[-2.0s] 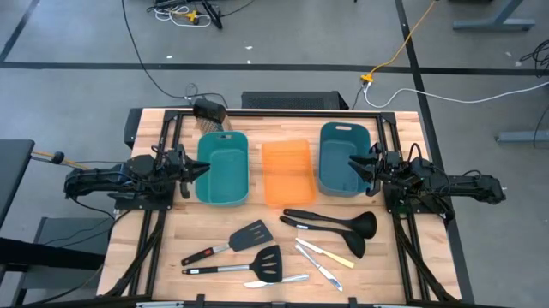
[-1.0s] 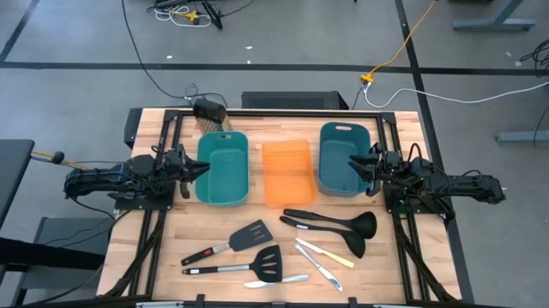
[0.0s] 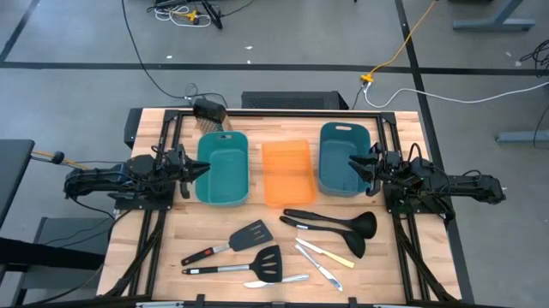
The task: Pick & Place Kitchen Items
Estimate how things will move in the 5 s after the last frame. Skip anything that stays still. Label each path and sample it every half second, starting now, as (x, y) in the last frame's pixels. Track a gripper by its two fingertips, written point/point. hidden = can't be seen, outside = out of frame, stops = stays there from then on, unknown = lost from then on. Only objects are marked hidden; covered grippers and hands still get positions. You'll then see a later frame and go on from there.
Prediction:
robot's left gripper: (210, 165)/(210, 168) (210, 165)/(210, 168) (210, 165)/(210, 168) (210, 165)/(210, 168) (210, 165)/(210, 168) (209, 163)/(210, 166) (209, 162)/(209, 165) (200, 159)/(200, 161) (206, 175)/(206, 176) (198, 200)/(199, 202) (197, 221)/(200, 230)

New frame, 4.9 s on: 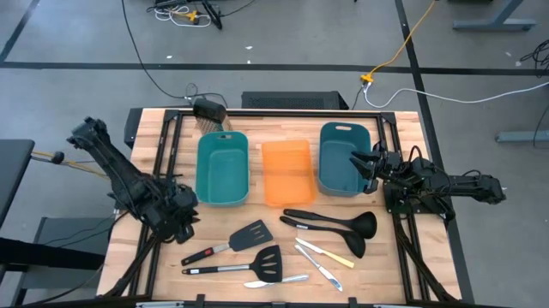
grey slotted spatula with black and red handle: (233, 241) (233, 241) (233, 241) (233, 241) (233, 241) (233, 241) (233, 241) (233, 241) (231, 243) (230, 215) (230, 176)
robot's left gripper: (198, 215)/(199, 221) (204, 239)/(206, 251) (202, 247)/(205, 262) (204, 245)/(207, 260) (204, 243)/(208, 258) (204, 244)/(207, 259) (206, 243)/(210, 258) (208, 245)/(210, 255) (204, 246)/(205, 253) (212, 237)/(212, 245) (201, 179)/(203, 187)

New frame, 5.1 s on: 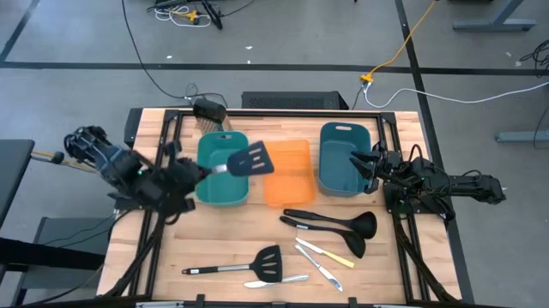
grey slotted spatula with black and red handle: (230, 166) (223, 137) (216, 125) (212, 136) (212, 149) (214, 158) (218, 164) stops
robot's left gripper: (202, 166)/(204, 174) (198, 124)/(199, 132) (193, 114)/(192, 120) (195, 118)/(191, 123) (193, 131)/(188, 135) (205, 142)/(201, 145) (207, 146)/(202, 149) stops

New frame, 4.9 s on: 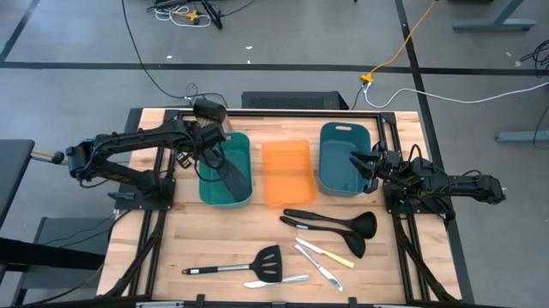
robot's left gripper: (209, 145)/(204, 149) (209, 144)/(204, 149) (209, 143)/(204, 148) (206, 141)/(200, 145) (208, 144)/(202, 148) (209, 143)/(203, 148) (209, 144)/(203, 148) (216, 138)/(209, 145) (219, 148)/(219, 148) (213, 163)/(213, 163) (217, 173)/(217, 173)

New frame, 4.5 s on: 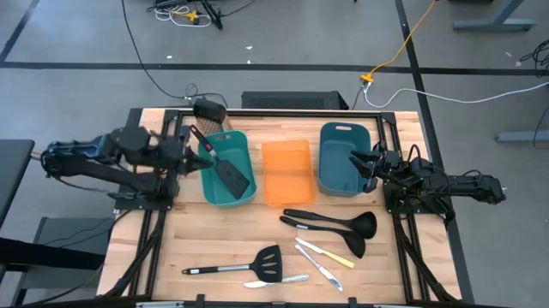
robot's left gripper: (213, 164)/(213, 165) (218, 173)/(218, 173) (221, 178)/(221, 178) stops
robot's right gripper: (349, 157)/(351, 152) (349, 157)/(351, 152) (349, 157)/(351, 152) (358, 152)/(358, 152) (333, 149)/(333, 149) (320, 182)/(319, 177) (315, 227)/(312, 215) (315, 235)/(314, 224) stops

